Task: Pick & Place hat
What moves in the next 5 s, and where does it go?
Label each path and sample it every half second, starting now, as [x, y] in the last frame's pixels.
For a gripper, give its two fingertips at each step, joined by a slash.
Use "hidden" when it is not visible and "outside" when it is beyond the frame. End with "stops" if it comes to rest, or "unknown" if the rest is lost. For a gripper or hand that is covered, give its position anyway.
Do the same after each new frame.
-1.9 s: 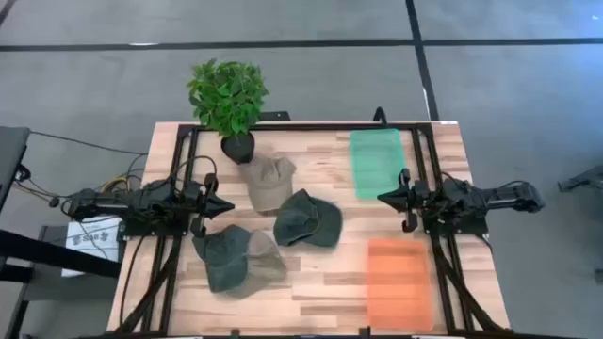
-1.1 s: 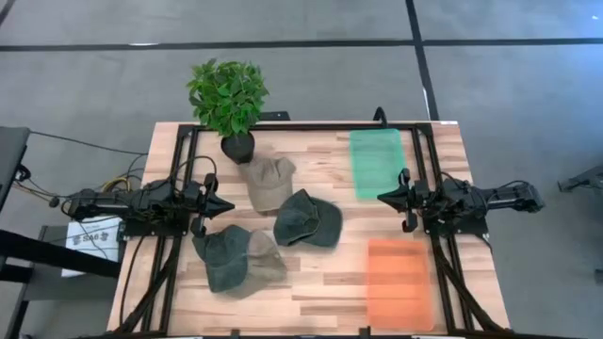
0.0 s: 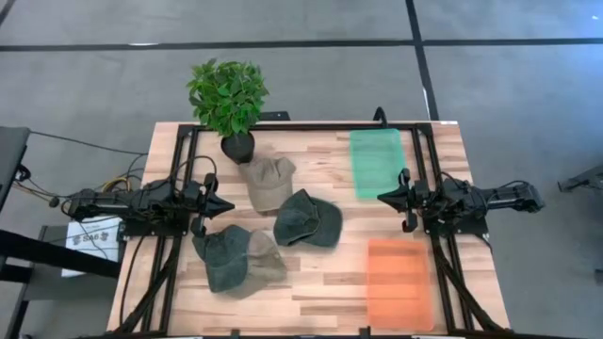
tan baseball cap: [268, 183] [268, 183] [268, 183] [268, 183] [268, 183] [268, 183] [268, 183] [268, 183] [268, 183] [273, 186] [274, 193]
robot's left gripper: [234, 206]/[234, 206] [234, 204]/[234, 204] [234, 203]/[234, 203] [250, 201]/[250, 201] [281, 190]/[281, 190] [302, 170]/[306, 177] [272, 188]/[284, 193] [243, 182]/[256, 183] [242, 174]/[254, 173] [254, 181]/[258, 181] [259, 177]/[259, 177]

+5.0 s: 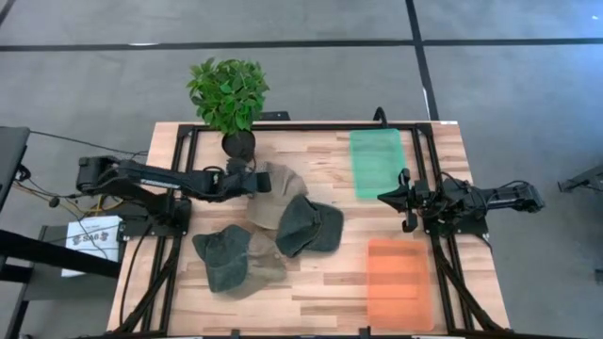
tan baseball cap: [274, 193] [266, 179] [264, 172] [278, 179] [285, 182] [290, 183] [292, 183] [299, 183] [339, 176] [374, 169] [385, 158]
robot's left gripper: [259, 177]/[259, 177] [244, 160]/[244, 160] [242, 150]/[242, 150] [259, 158]/[259, 158] [272, 159]/[272, 159] [276, 159]/[276, 159] [278, 160]/[278, 160] [283, 161]/[288, 166] [272, 148]/[281, 158] [259, 149]/[268, 159] [262, 152]/[271, 162]
robot's right gripper: [377, 198]/[377, 198] [378, 197]/[378, 197] [382, 192]/[382, 192] [365, 183]/[365, 183] [341, 183]/[341, 180] [324, 197]/[324, 179] [307, 195]/[308, 183] [306, 188]/[306, 187] [331, 170]/[331, 170] [381, 148]/[381, 148] [384, 128]/[384, 128]

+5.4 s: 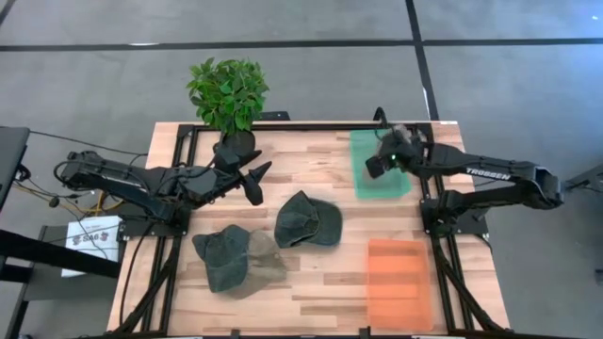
tan baseball cap: [395, 149] [391, 161] [388, 158] [385, 155] stops
robot's left gripper: [262, 152]/[271, 162] [262, 151]/[271, 161] [262, 151]/[271, 161] [263, 152]/[272, 162] [263, 152]/[272, 162] [263, 153]/[272, 163] [266, 161]/[271, 167] [283, 203]/[283, 203] [271, 226]/[271, 226] [249, 224]/[249, 224] [247, 227]/[247, 227]
robot's right gripper: [380, 151]/[380, 151] [394, 166]/[395, 166] [385, 162]/[386, 162] [385, 167]/[389, 165] [393, 168]/[405, 165] [372, 167]/[377, 165] [336, 189]/[336, 188] [329, 213]/[329, 213] [316, 224]/[316, 224] [285, 236]/[286, 234] [289, 251]/[287, 236]

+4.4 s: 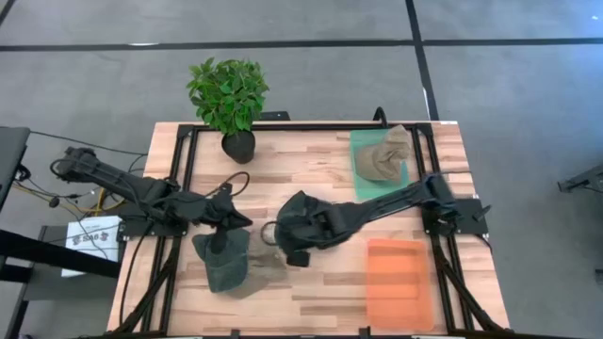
dark green baseball cap: [308, 221] [308, 221] [309, 223] [317, 223] [339, 227] [366, 246] [378, 252] [379, 250] [380, 251] [384, 253] [388, 256]
robot's left gripper: [251, 224]/[251, 224] [247, 227]/[247, 227] [247, 226]/[247, 226] [248, 229]/[248, 229] [250, 231]/[250, 231] [250, 231]/[250, 231] [251, 230]/[251, 230] [255, 227]/[255, 227] [257, 223]/[257, 223] [273, 230]/[273, 230] [296, 243]/[296, 243]
robot's right gripper: [289, 230]/[289, 229] [289, 250]/[289, 238] [299, 242]/[299, 232] [304, 237]/[304, 236] [327, 234]/[327, 234] [366, 259]/[366, 259] [372, 260]/[372, 260] [372, 260]/[373, 259] [379, 267]/[381, 265] [382, 267]/[383, 266] [384, 269]/[386, 267]

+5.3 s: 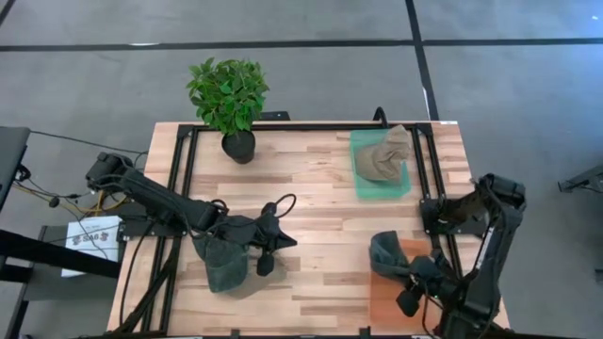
dark green baseball cap: [393, 257] [397, 259] [392, 270] [391, 272] [391, 272] [391, 272] [391, 272] [392, 273] stops
robot's left gripper: [296, 243]/[296, 243] [295, 244]/[295, 244] [295, 246]/[295, 246] [293, 246]/[293, 246] [285, 247]/[285, 247] [275, 241]/[275, 241] [262, 233]/[262, 233] stops
robot's right gripper: [396, 273]/[400, 267] [416, 279]/[422, 270] [425, 285]/[432, 275] [376, 275]/[381, 267] [354, 271]/[354, 270] [354, 272]/[360, 268] [357, 273]/[373, 265] [368, 275]/[376, 272] [364, 276]/[372, 273] [366, 281]/[378, 277] [377, 278]/[377, 278]

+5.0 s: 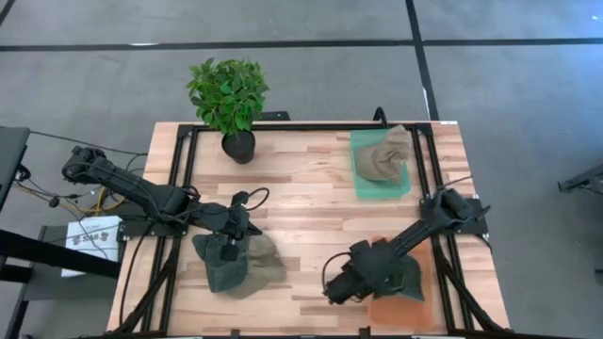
robot's left gripper: [261, 234]/[261, 234] [262, 234]/[262, 234] [267, 232]/[267, 232] [270, 226]/[270, 226] [271, 221]/[271, 221] [271, 217]/[271, 217] [257, 223]/[257, 223] [221, 219]/[222, 219] [211, 226]/[217, 236] [205, 243]/[210, 257] [207, 250]/[211, 259]
robot's right gripper: [377, 278]/[377, 278] [387, 272]/[387, 272] [390, 272]/[390, 272] [420, 280]/[422, 279] [427, 286]/[438, 279] [399, 260]/[408, 249] [354, 232]/[357, 227] [339, 225]/[340, 224] stops

